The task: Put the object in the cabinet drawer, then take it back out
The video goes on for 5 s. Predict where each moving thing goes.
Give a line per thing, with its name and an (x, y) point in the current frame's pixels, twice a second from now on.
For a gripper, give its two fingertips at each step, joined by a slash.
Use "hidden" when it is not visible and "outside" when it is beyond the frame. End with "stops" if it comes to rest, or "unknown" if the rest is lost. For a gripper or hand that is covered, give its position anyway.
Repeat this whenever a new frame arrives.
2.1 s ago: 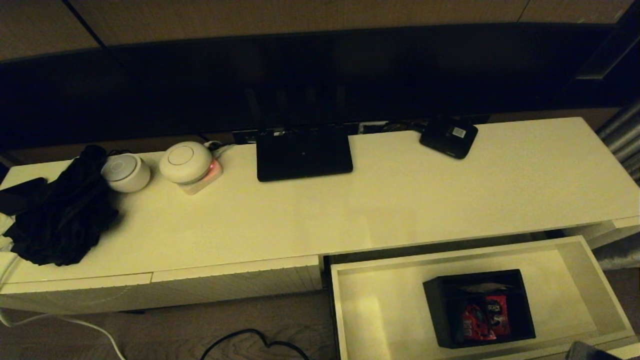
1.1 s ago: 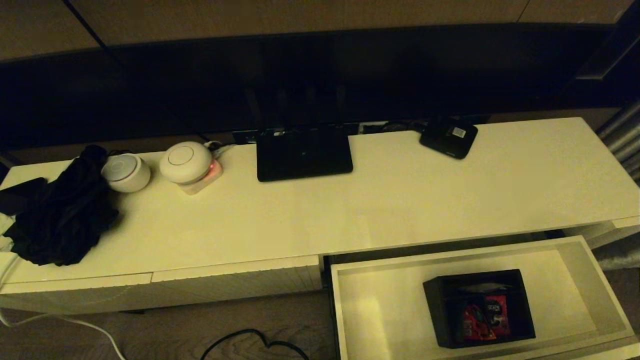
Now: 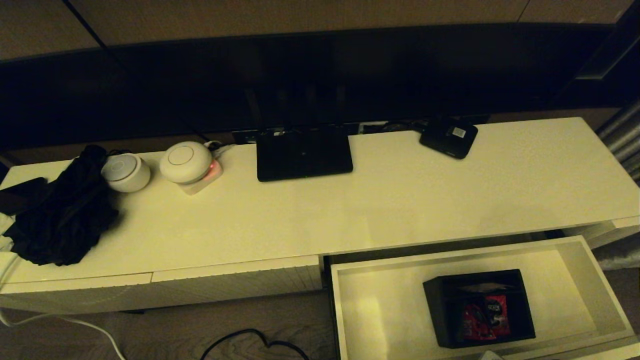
white cabinet drawer: (478, 308) (476, 300) (473, 290) (467, 273) (463, 259) (460, 247) (456, 234) (453, 226) stops
black box with packets: (478, 308) (475, 299) (471, 288) (464, 267) (460, 253) (456, 240) (452, 227) (449, 218) hidden hidden hidden
robot's right gripper: outside outside outside (457, 335)/(458, 334) (459, 309)/(460, 308) (450, 287)/(451, 287) (440, 273)/(440, 273) (432, 267)/(432, 266) (432, 264)/(433, 263) (429, 260)/(430, 259) (435, 260)/(436, 260)

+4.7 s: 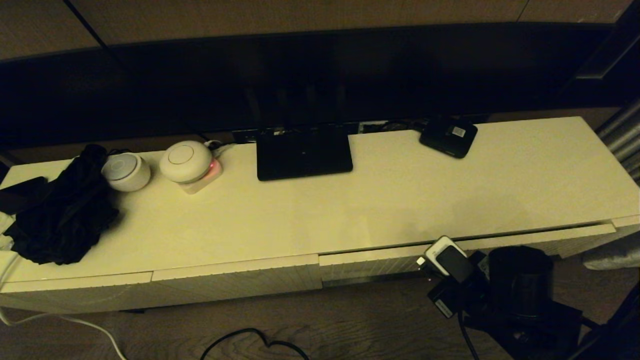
robot's right gripper: (430, 260)/(430, 259) (442, 258)/(443, 258) (481, 254)/(483, 253) (521, 260)/(523, 259) (576, 281)/(577, 281) (626, 316)/(628, 316) outside outside (639, 326)/outside (582, 308)/(583, 307) (538, 289)/(538, 288)

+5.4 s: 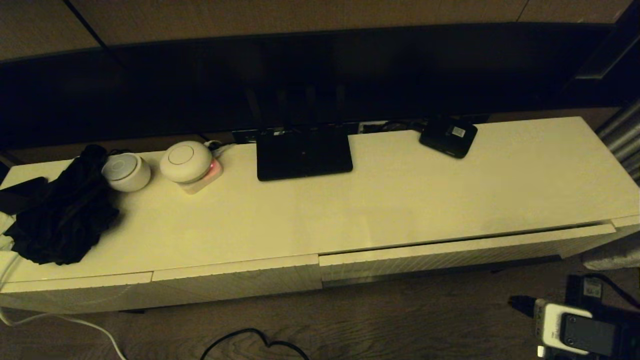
robot's right gripper: (510, 301)/(511, 300) (473, 330)/(473, 328) (463, 338)/(462, 336) (461, 339)/(459, 329) (471, 356)/(457, 315) (463, 351)/(447, 301) (458, 338)/(443, 288) (455, 335)/(441, 285) (451, 325)/(438, 277) (448, 323)/(437, 275) (450, 329)/(439, 281)

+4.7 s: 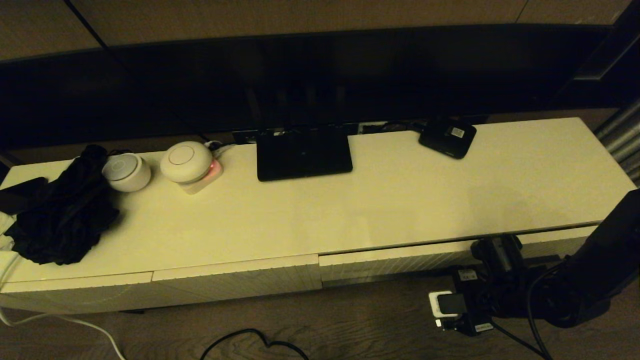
white cabinet drawer: (452, 222) (452, 222) (452, 222) (452, 222) (453, 226) (457, 241) (460, 248) (462, 256) stops
black box with packets: hidden hidden hidden hidden hidden (454, 235) (457, 242) (460, 250) stops
robot's right gripper: (449, 324)/(438, 277) (453, 330)/(441, 281) (454, 328)/(442, 278) (449, 319)/(439, 272) (455, 334)/(443, 284) (461, 355)/(447, 302) outside/(452, 319) outside/(463, 339) outside/(465, 331) outside/(494, 353) outside

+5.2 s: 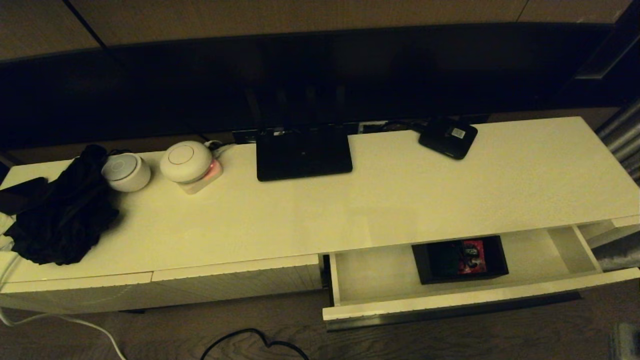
white cabinet drawer: (463, 257) (463, 257) (463, 257) (463, 257) (463, 257) (463, 257) (463, 257) (465, 266) (469, 278) (473, 290) (476, 300)
black box with packets: (460, 252) (460, 252) (460, 252) (460, 252) (460, 252) (460, 252) (460, 252) (462, 261) (467, 274) (471, 288) (475, 298)
robot's right gripper: outside (564, 355)/(565, 354) (516, 296)/(517, 296) (495, 279)/(496, 279) (489, 271)/(490, 271) (486, 271)/(487, 271) (486, 283)/(487, 283) (492, 299)/(493, 299) (506, 324)/(507, 324) (516, 352)/(516, 352) outside

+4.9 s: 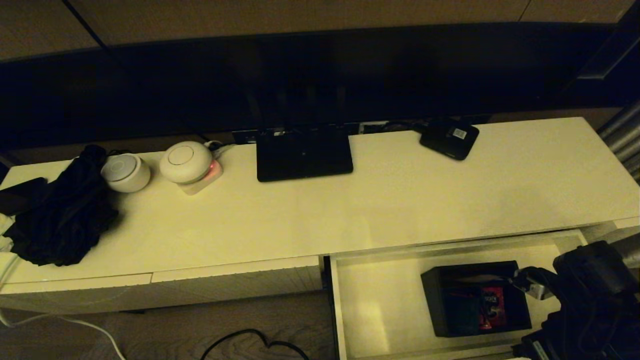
robot's right gripper: outside (521, 354)/(522, 353) (514, 317)/(522, 314) (488, 315)/(522, 304) (478, 329)/(521, 317) (466, 325)/(511, 313) (462, 326)/(508, 314) (460, 326)/(506, 315) (465, 324)/(497, 316) (481, 323)/(482, 322) (481, 324)/(482, 323)

